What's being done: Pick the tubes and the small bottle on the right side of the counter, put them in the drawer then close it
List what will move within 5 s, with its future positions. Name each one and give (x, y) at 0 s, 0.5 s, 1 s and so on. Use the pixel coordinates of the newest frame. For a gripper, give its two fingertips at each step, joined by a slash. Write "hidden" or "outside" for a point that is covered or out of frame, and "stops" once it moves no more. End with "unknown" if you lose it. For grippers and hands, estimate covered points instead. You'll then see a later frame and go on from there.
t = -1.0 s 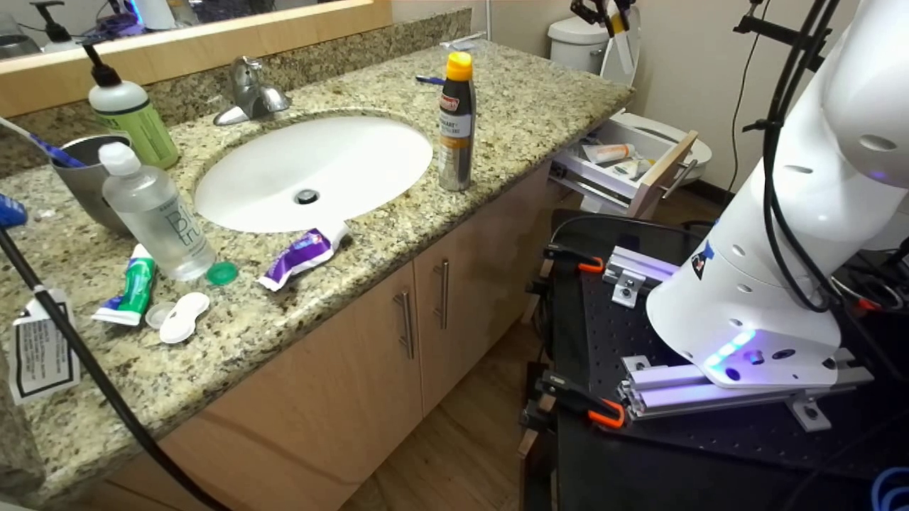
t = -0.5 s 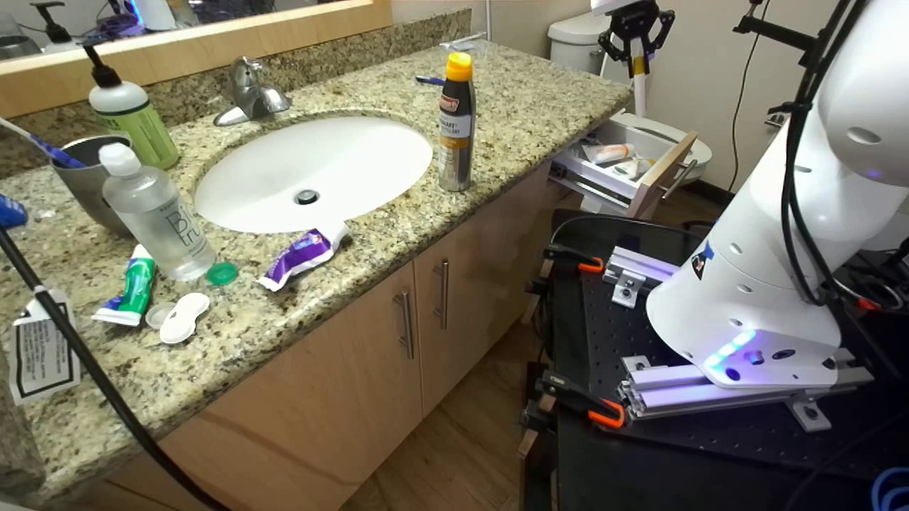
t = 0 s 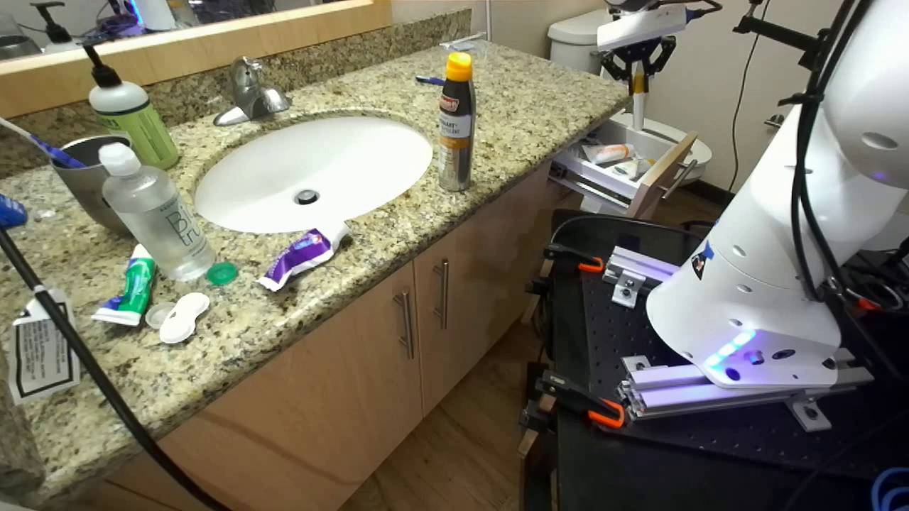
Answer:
white tube with yellow end: (639, 99) (632, 133) (626, 162) (625, 162) (625, 162) (625, 160) (625, 162) (623, 161) (621, 160) (624, 160) (616, 158)
gripper: (644, 90)/(632, 92) (652, 86)/(626, 94) (659, 77)/(616, 90) (685, 80)/(641, 96) (698, 98)/(658, 112) (692, 102)/(656, 118) (697, 115)/(670, 136) (702, 130)/(681, 155) (697, 130)/(677, 154) (702, 139)/(684, 160) (695, 148)/(672, 166)

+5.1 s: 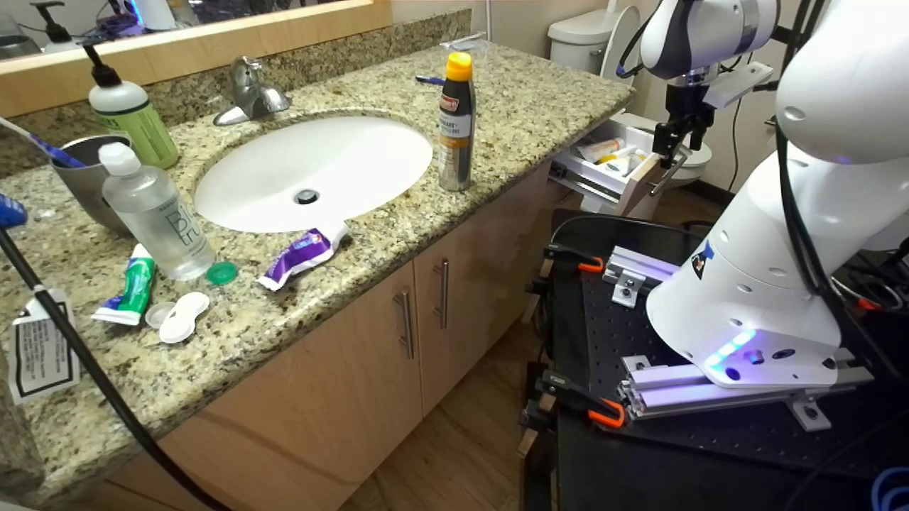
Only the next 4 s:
white drawer with wooden front: (615, 159) (577, 147) (554, 143) (556, 143) (557, 143) (550, 141) stops
gripper: (693, 149)/(668, 167) (668, 154)/(632, 165) (642, 156)/(602, 153) (647, 154)/(607, 154) (662, 157)/(623, 166) (643, 175)/(603, 177) (633, 173)/(595, 165) (661, 126)/(621, 128) (677, 87)/(636, 79)

